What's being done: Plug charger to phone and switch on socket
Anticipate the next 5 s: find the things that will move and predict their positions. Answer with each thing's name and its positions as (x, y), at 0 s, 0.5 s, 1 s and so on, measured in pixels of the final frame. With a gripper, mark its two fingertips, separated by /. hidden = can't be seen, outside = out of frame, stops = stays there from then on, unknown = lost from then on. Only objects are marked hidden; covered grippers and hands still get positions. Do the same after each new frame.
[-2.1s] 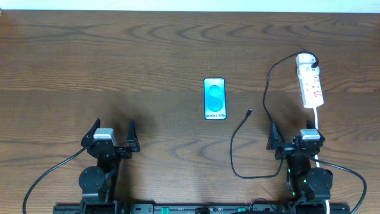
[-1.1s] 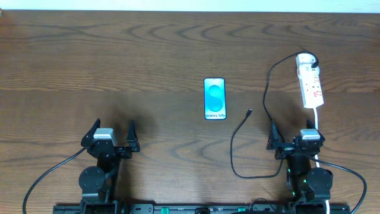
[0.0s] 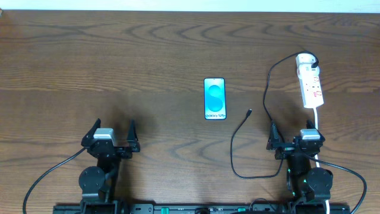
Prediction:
robot's left gripper: (101, 121)/(132, 121) (114, 113)/(143, 121) (110, 104)/(140, 105) (141, 77)/(167, 77) (166, 82)/(198, 83) (184, 92)/(213, 92) (201, 90)/(229, 89) (202, 98)/(228, 97) stops

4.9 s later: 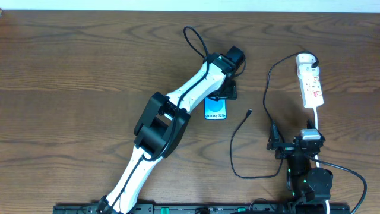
blue-screen Galaxy phone: (215, 99) (215, 99) (213, 99) (213, 99) (213, 105) (207, 103) (201, 106) (197, 111) stops
robot's left gripper: (202, 97)/(227, 96) (201, 97)/(226, 97) (203, 96)/(225, 97) (204, 97)/(224, 97) (204, 103)/(225, 103) (197, 100)/(217, 95) (189, 105)/(209, 104) (185, 109)/(211, 108) (185, 111)/(211, 110) stops

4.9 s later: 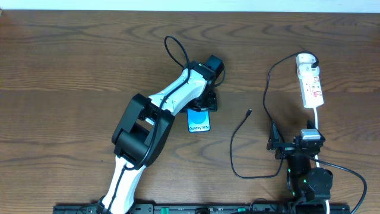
blue-screen Galaxy phone: (198, 111) (205, 115) (217, 109) (218, 90) (207, 84) (204, 81) (201, 78) (194, 74) (193, 73) stops
robot's left gripper: (188, 111)/(209, 111) (191, 113)/(211, 111) (212, 110)/(229, 99) (214, 95)/(221, 76) (204, 91)/(210, 70) (198, 85)/(202, 63) (198, 85)/(203, 62) (190, 81)/(193, 56) stops
robot's right gripper: (274, 121)/(307, 120) (274, 121)/(307, 120) (274, 121)/(307, 120) (274, 121)/(307, 120) (274, 121)/(307, 120) (274, 121)/(307, 120) (263, 124)/(288, 121) (258, 127)/(273, 125) (263, 116)/(288, 120) (251, 122)/(274, 125) (267, 122)/(298, 129)

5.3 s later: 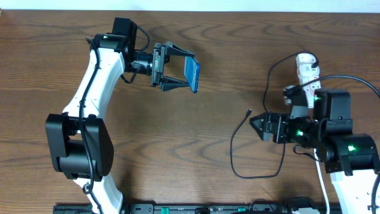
blue-screen Galaxy phone: (192, 72) (192, 72) (192, 72) hidden hidden hidden hidden (203, 63) (199, 64) (194, 65) (194, 65)
robot's left gripper: (189, 81)/(193, 56) (189, 81)/(193, 56) (189, 81)/(193, 56) (189, 81)/(193, 56) (189, 80)/(193, 56) (190, 78)/(193, 54) (188, 78)/(193, 55) (188, 77)/(193, 53) (193, 75)/(196, 56) (193, 71)/(195, 60) (193, 67)/(193, 63)
robot's right gripper: (249, 121)/(272, 120) (201, 108)/(231, 100) (179, 84)/(206, 80) (188, 76)/(198, 75) (191, 75)/(191, 75) (193, 72)/(193, 72) (216, 61)/(216, 61) (208, 64)/(208, 64) (196, 66)/(196, 66) stops

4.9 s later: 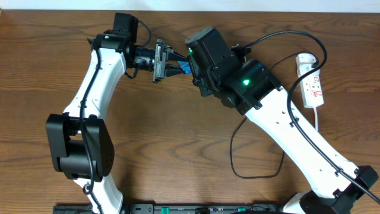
blue-screen Galaxy phone: (194, 65) (194, 65) (194, 64) (193, 62) (192, 61) (190, 59) (189, 56) (188, 53) (187, 55) (183, 62) (181, 66)
robot's left gripper: (193, 68)/(193, 62) (192, 66)/(193, 62) (192, 63)/(193, 59) (194, 69)/(196, 51) (192, 60)/(193, 57) (194, 59)/(194, 58) (194, 53)/(194, 52) (190, 51)/(191, 50) (189, 55)/(189, 54) (184, 64)/(185, 63) (181, 67)/(182, 66)
robot's right gripper: (194, 67)/(194, 67) (193, 66)/(194, 67) (192, 65)/(193, 66) (192, 66)/(192, 66) (189, 63)/(190, 64) (185, 60)/(190, 71) (185, 45)/(207, 71) (255, 65)/(286, 85) (265, 86)/(296, 103) (252, 103)/(279, 114) (246, 108)/(261, 115)

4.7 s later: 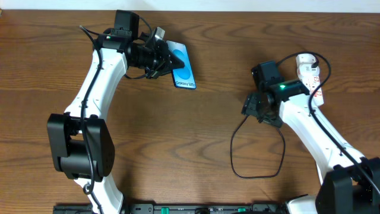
blue-screen Galaxy phone: (181, 65) (180, 66) (180, 67) (180, 67) (180, 67) (180, 67) (180, 67) (185, 54) (193, 34) (201, 31) (208, 33)
black charger cable: (266, 121) (266, 121) (266, 121) (266, 121) (266, 121) (266, 121) (266, 121) (263, 118) (258, 115) (252, 112) (246, 109)
robot's left gripper: (182, 65)/(183, 64) (181, 67)/(182, 66) (181, 67)/(182, 66) (181, 67)/(182, 66) (181, 67)/(182, 66) (181, 67)/(182, 66) (181, 67)/(182, 66) (190, 58)/(190, 57) (197, 38)/(197, 37) (204, 30)/(204, 30) (213, 34)/(213, 34)
robot's right gripper: (251, 109)/(272, 117) (243, 108)/(256, 114) (244, 110)/(256, 116) (246, 112)/(254, 117) (248, 114)/(254, 118) (248, 114)/(253, 117) (250, 115)/(251, 115) (249, 113)/(249, 113) (232, 96)/(232, 96) (211, 98)/(211, 98) (209, 97)/(209, 97)

